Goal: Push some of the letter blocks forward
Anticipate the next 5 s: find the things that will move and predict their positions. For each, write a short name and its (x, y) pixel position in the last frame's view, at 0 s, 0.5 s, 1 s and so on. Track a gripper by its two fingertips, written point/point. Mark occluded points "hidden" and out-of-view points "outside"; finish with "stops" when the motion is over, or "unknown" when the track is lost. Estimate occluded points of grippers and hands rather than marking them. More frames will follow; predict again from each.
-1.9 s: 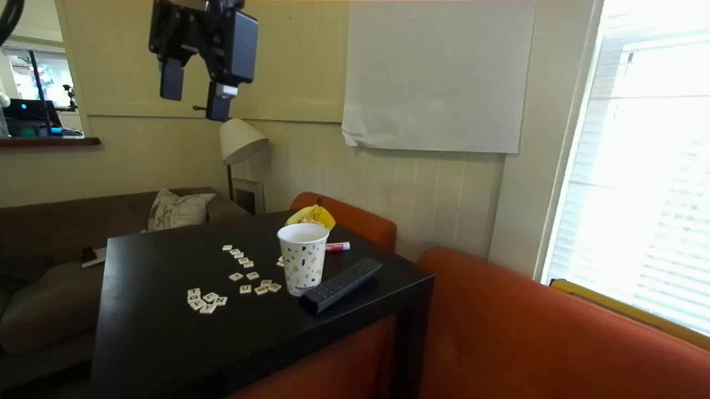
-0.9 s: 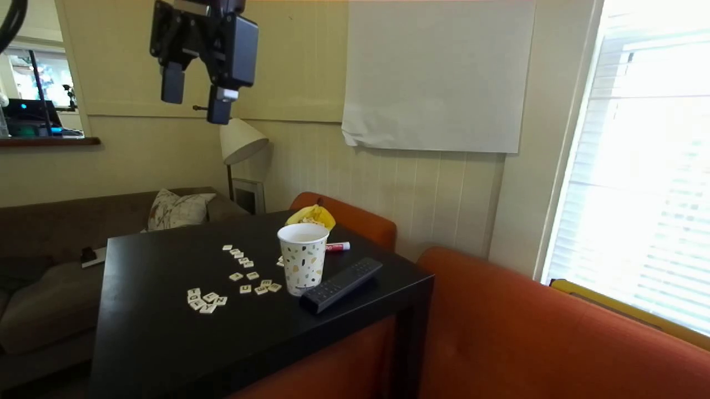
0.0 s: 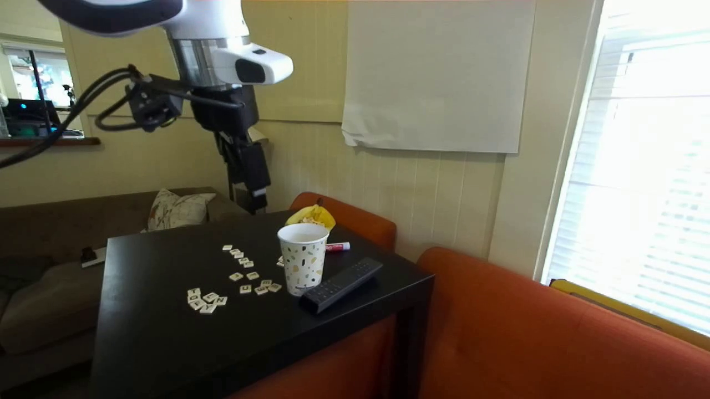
gripper: (259, 206)/(240, 183) (282, 207)/(268, 191) (215, 238)/(210, 223) (201, 251)/(187, 227) (243, 254)/(223, 234) (233, 273)/(214, 253) (232, 274)/(216, 255) (198, 298)/(189, 283) (157, 306)/(153, 299) (171, 301)/(171, 301) (184, 310)/(183, 310)

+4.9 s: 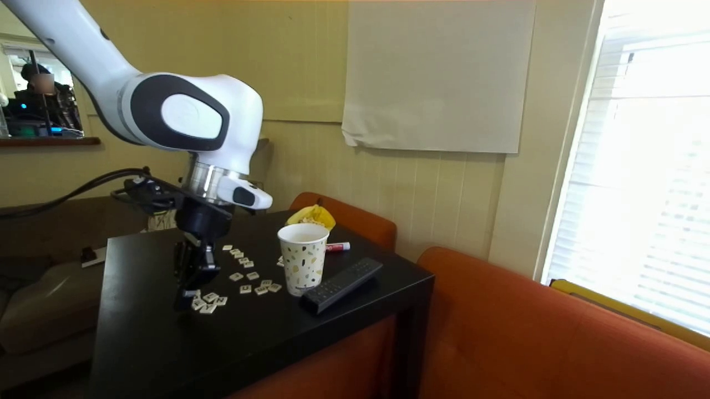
white letter tile: (199, 304) (206, 300) (215, 293) (215, 293) (215, 293) hidden hidden hidden (215, 293) stops
white letter tile: (211, 297) (215, 295) (229, 292) stops
gripper: (182, 309)/(182, 309) (189, 306)/(189, 306) (218, 281)/(217, 280) (188, 280)/(187, 280) (188, 269)/(188, 269) (215, 290)/(215, 290) (207, 314)/(207, 314) (198, 324)/(198, 324) (194, 319)/(194, 319) (196, 306)/(196, 306) (197, 306)/(197, 306)

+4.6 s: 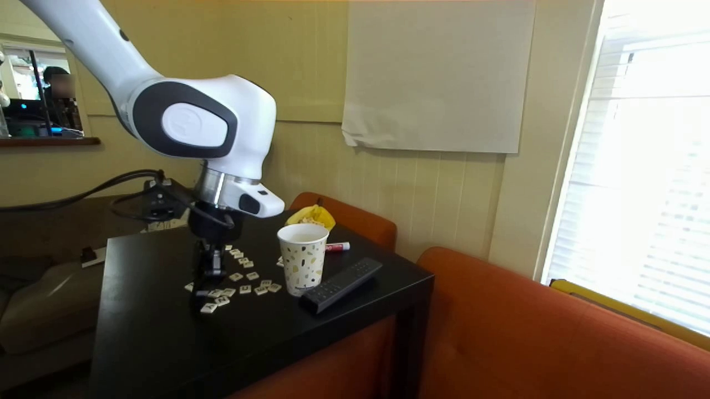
white letter tile: (229, 292) (234, 288) (240, 285) (248, 281) hidden (259, 270) stops
gripper: (196, 306)/(196, 306) (201, 305)/(201, 304) (224, 296)/(224, 295) (239, 289)/(239, 289) (250, 280)/(250, 280) (254, 273)/(254, 273) (229, 279)/(229, 279) (145, 277)/(145, 277) (137, 277)/(137, 276) (175, 287)/(175, 286) (187, 293)/(187, 293)

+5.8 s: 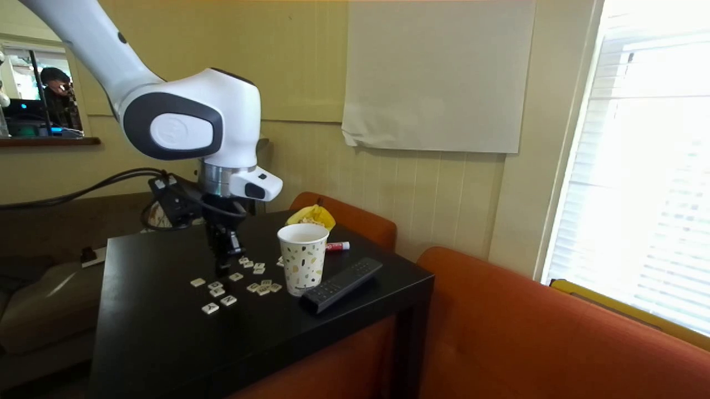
white letter tile: (214, 285) (214, 285) (214, 285) (214, 285) (216, 285) (223, 283) hidden (266, 266) stops
white letter tile: (259, 270) (259, 270) (259, 270) (259, 270) (259, 270) (260, 270) (267, 267) (273, 263) stops
white letter tile: (236, 276) (236, 276) (236, 276) (236, 276) (236, 276) (239, 275) (253, 269) (264, 262) stops
gripper: (221, 276)/(221, 276) (212, 280)/(212, 279) (190, 286)/(190, 285) (195, 286)/(195, 286) (203, 290)/(203, 290) (217, 284)/(217, 284) (240, 276)/(240, 276) (258, 269)/(257, 269) (231, 274)/(230, 274) (187, 266)/(187, 266) (184, 275)/(184, 275)

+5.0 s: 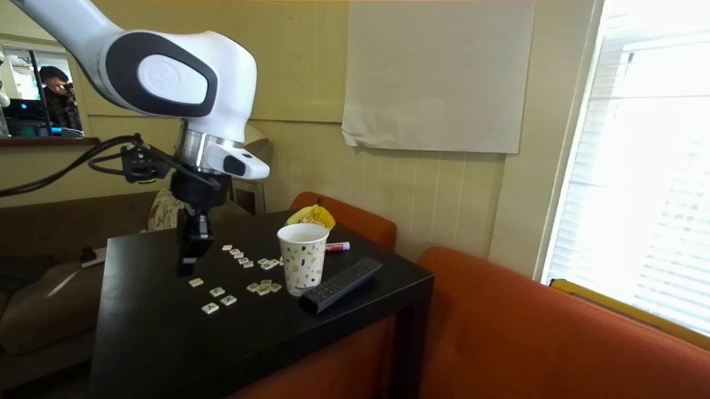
white letter tile: (216, 292) (216, 292) (216, 292) (224, 291) (240, 288) stops
gripper: (184, 275)/(184, 275) (198, 288)/(198, 288) (199, 297)/(199, 297) (212, 293)/(212, 293) (239, 284)/(239, 284) (231, 286)/(231, 286) (200, 300)/(200, 300) (200, 307)/(200, 307) (196, 313)/(196, 313) (200, 316)/(200, 316) (201, 316)/(201, 316)

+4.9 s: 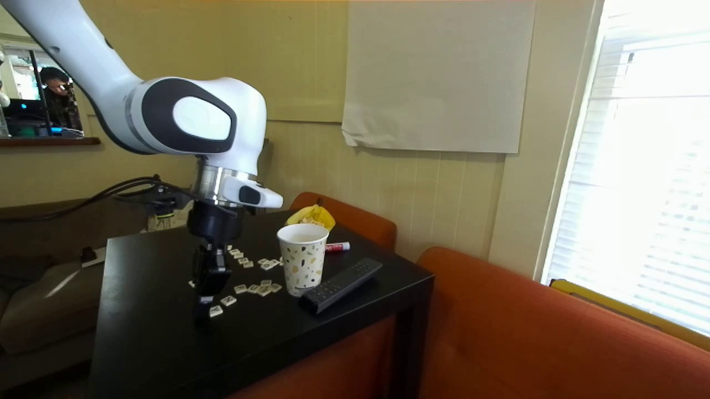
white letter tile: (229, 300) (236, 296) (251, 289) (256, 286) (256, 286) (256, 286) (256, 286) (256, 286) hidden hidden (275, 273)
white letter tile: (215, 311) (237, 301) (243, 301) (243, 301) (243, 301) (243, 301) (245, 301) (249, 299) (261, 289) (258, 286) (252, 283)
white letter tile: (253, 287) (253, 287) (259, 285) (265, 282) (265, 282) (265, 282) (265, 282) (265, 281) (267, 281) (272, 275) (277, 269)
gripper: (201, 317)/(201, 316) (224, 303)/(224, 303) (242, 293)/(242, 292) (251, 287)/(251, 287) (234, 271)/(234, 271) (226, 281)/(226, 281) (232, 300)/(232, 299) (240, 302)/(240, 302) (252, 293)/(252, 292) (269, 280)/(269, 280) (265, 274)/(265, 274)

